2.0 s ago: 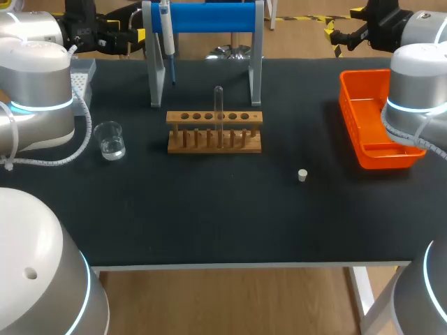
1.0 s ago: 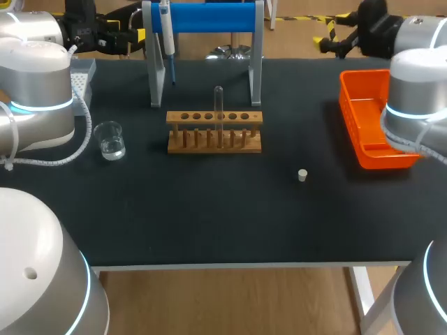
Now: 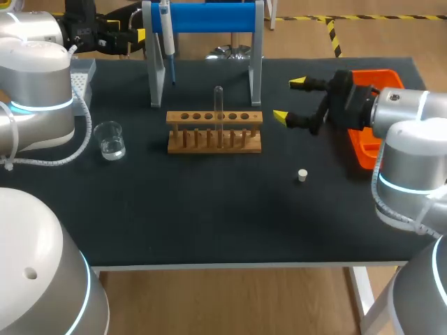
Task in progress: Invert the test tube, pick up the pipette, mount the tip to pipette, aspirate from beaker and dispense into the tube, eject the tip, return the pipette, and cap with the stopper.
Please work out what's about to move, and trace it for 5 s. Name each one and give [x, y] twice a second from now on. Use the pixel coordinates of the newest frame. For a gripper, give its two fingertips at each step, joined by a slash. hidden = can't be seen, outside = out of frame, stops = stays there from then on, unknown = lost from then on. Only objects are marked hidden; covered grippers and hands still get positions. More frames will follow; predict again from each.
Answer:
robot's left gripper: [120, 24]/[143, 31] [128, 30]/[150, 40] [142, 79]/[164, 95] [149, 102]/[170, 120] stops
robot's right gripper: [273, 112]/[286, 86] [273, 112]/[287, 86] [273, 112]/[287, 86] [273, 112]/[287, 86] [268, 110]/[280, 84] [258, 98]/[260, 71] [241, 105]/[237, 80] [233, 110]/[228, 86] [222, 115]/[219, 91] [216, 111]/[213, 89] [211, 110]/[208, 92]

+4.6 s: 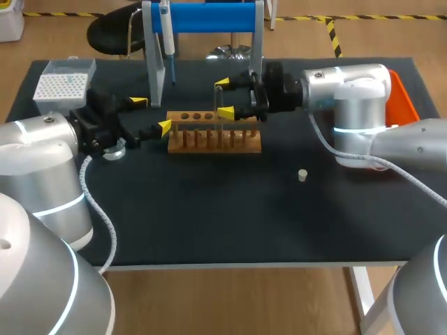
clear glass test tube: [219, 117] [219, 117] [219, 117] [219, 116] [219, 115] [219, 113] [219, 109] [219, 106] [219, 102] [220, 97] [223, 95]
robot's right gripper: [215, 111]/[212, 89] [210, 110]/[208, 93] [209, 108]/[207, 93] [208, 107]/[206, 96] [208, 104]/[207, 98] [208, 102]/[207, 96] [209, 96]/[208, 91] [208, 94]/[208, 88] [208, 88]/[207, 83] [209, 83]/[208, 78] [212, 81]/[212, 75]

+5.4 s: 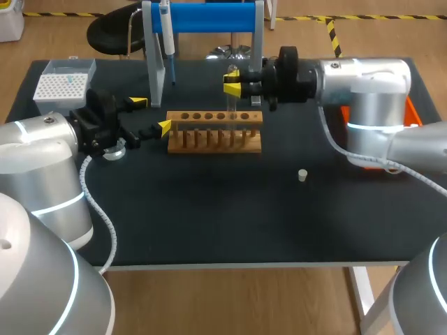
clear glass test tube: [232, 100] [238, 105] [239, 104] [242, 101] [243, 102] [247, 103] [249, 103] stops
robot's left gripper: [148, 102]/[169, 121] [148, 102]/[169, 121] [148, 102]/[169, 121] [148, 102]/[169, 121] [148, 102]/[169, 121] [148, 102]/[169, 121] [148, 102]/[169, 121] [148, 102]/[169, 121] [148, 102]/[169, 121] [148, 102]/[169, 121] [154, 93]/[173, 122]
robot's right gripper: [221, 86]/[221, 81] [228, 90]/[228, 85] [229, 89]/[229, 84] [230, 77]/[231, 75] [230, 80]/[231, 82] [231, 83]/[231, 89] [234, 81]/[234, 88] stops

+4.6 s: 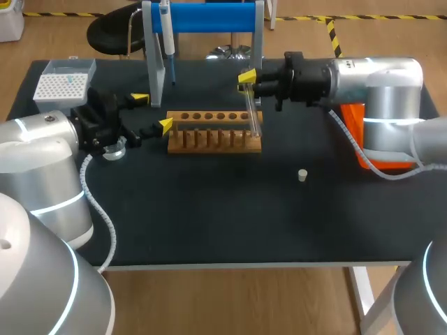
robot's left gripper: [150, 98]/[171, 119] [153, 93]/[173, 124] [154, 91]/[172, 127] [175, 95]/[184, 130] [199, 100]/[201, 126] [217, 102]/[218, 129] [241, 107]/[238, 134] [255, 108]/[251, 136] [265, 109]/[260, 134] [266, 113]/[263, 129] [265, 113]/[263, 126]

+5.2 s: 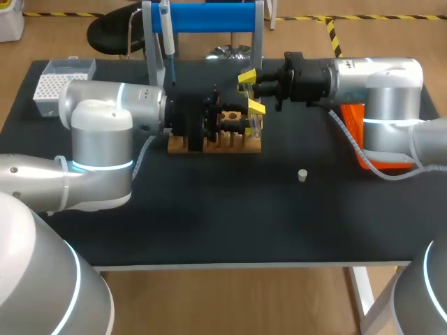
clear glass test tube: [251, 102] [251, 102] [251, 102] [251, 103] [251, 103] [251, 103] [251, 103] [248, 99] [241, 91] [231, 81] [223, 72]
robot's left gripper: [266, 114]/[263, 126] [265, 117]/[263, 123] [264, 118]/[263, 124] [264, 118]/[263, 124] [264, 118]/[263, 124] [264, 118]/[263, 124] [264, 118]/[263, 124] [263, 115]/[262, 122] [250, 97]/[249, 106] [239, 72]/[238, 81] [235, 53]/[235, 60]
robot's right gripper: [236, 80]/[235, 87] [236, 80]/[235, 86] [236, 74]/[235, 92] [237, 70]/[235, 97] [271, 89]/[273, 101] [274, 111]/[282, 105] [272, 123]/[281, 100] stops

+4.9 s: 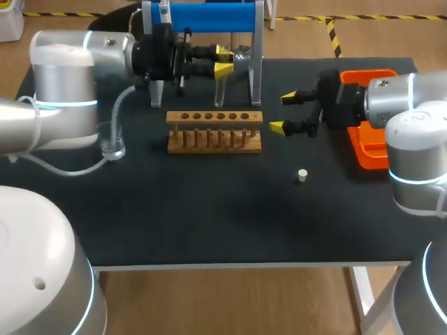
robot's left gripper: [234, 57]/[234, 64] [237, 46]/[238, 53] [233, 42]/[235, 48] stops
robot's right gripper: [269, 125]/[279, 102] [269, 125]/[279, 102] [269, 125]/[279, 102] [266, 128]/[277, 105] [246, 138]/[260, 115] [233, 137]/[249, 115] stops

